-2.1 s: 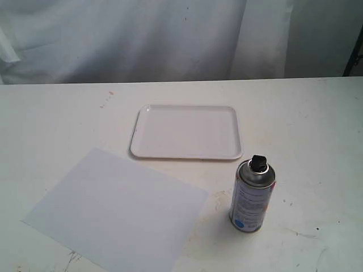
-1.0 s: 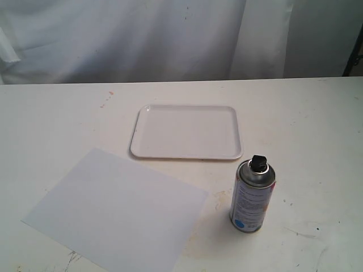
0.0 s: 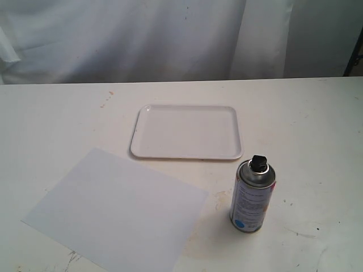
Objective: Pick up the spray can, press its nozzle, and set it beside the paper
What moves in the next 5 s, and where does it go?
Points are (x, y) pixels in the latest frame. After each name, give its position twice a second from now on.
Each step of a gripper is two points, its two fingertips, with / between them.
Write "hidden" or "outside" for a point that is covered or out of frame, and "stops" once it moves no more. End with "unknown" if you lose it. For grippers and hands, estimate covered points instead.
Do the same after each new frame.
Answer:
spray can with colored dots: (252, 196) (252, 196) (252, 196) (252, 196) (252, 196) (252, 196) (252, 196) (252, 195) (253, 192) (252, 187) (251, 183)
right gripper: outside outside outside outside outside (269, 215)/(309, 199) (252, 215)/(293, 197) (240, 208)/(278, 190) (232, 197)/(267, 180) (231, 193)/(265, 178) (230, 191)/(264, 176)

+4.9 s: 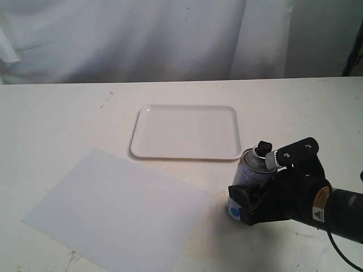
spray can with colored dots: (251, 183) (253, 181) (239, 172) (216, 173) (209, 168) (200, 148) (201, 145) (187, 155) (179, 165) (175, 174) (171, 183)
right gripper: (230, 191)/(263, 176) (232, 190)/(265, 175) (219, 182)/(252, 167) (197, 189)/(230, 171) (190, 184)/(224, 166) (183, 162)/(216, 146) (186, 161)/(214, 143) (171, 171)/(196, 150) (162, 179)/(184, 156) (157, 188)/(179, 165) (153, 198)/(175, 174)

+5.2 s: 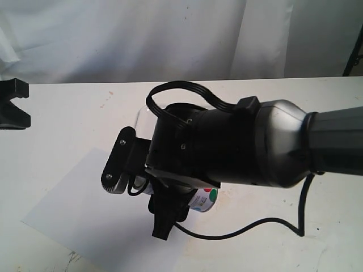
spray can with colored dots: (170, 186) (166, 184) (162, 181) (160, 181) (161, 189) (157, 183) (160, 179) (159, 181) stops
left gripper: (30, 123)/(30, 118) (51, 133)/(52, 128) (73, 142)/(74, 137) (92, 150)/(94, 144) (98, 149)/(100, 143) (102, 153)/(104, 147) (112, 161)/(114, 156) (114, 162)/(115, 156) (116, 164)/(118, 158) stops
right gripper: (151, 202)/(173, 178) (148, 199)/(170, 175) (145, 196)/(167, 172) (143, 196)/(164, 172) (144, 204)/(165, 180) (141, 198)/(162, 173) (143, 193)/(164, 169) (143, 195)/(164, 171) stops

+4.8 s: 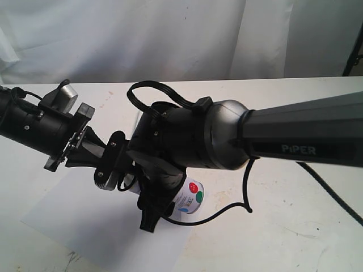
spray can with colored dots: (159, 184) (159, 184) (159, 184) (162, 175) (177, 164) (193, 150) (209, 118) (213, 96) (208, 97) (213, 109) (210, 108)
left gripper: (116, 164)/(118, 159) (116, 164)/(118, 159) (116, 164)/(118, 159) (97, 153)/(99, 148) (59, 145)/(60, 139) (39, 148)/(39, 142) outside outside outside outside outside
right gripper: (142, 198)/(163, 174) (142, 198)/(163, 174) (142, 198)/(163, 174) (143, 187)/(166, 165) (155, 168)/(183, 151) (171, 149)/(202, 138) (190, 121)/(218, 113) (197, 101)/(221, 96) (192, 102)/(216, 96) (199, 113)/(222, 107) (193, 107)/(221, 100)

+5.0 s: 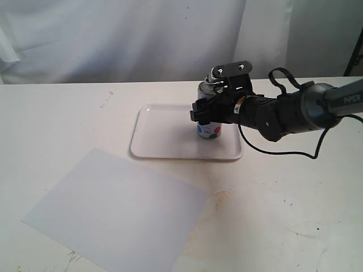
right gripper: (193, 107)/(221, 100) (196, 104)/(222, 96) (194, 90)/(216, 82) (215, 90)/(243, 85) (249, 91)/(273, 78) (279, 92)/(267, 50) outside outside outside outside outside

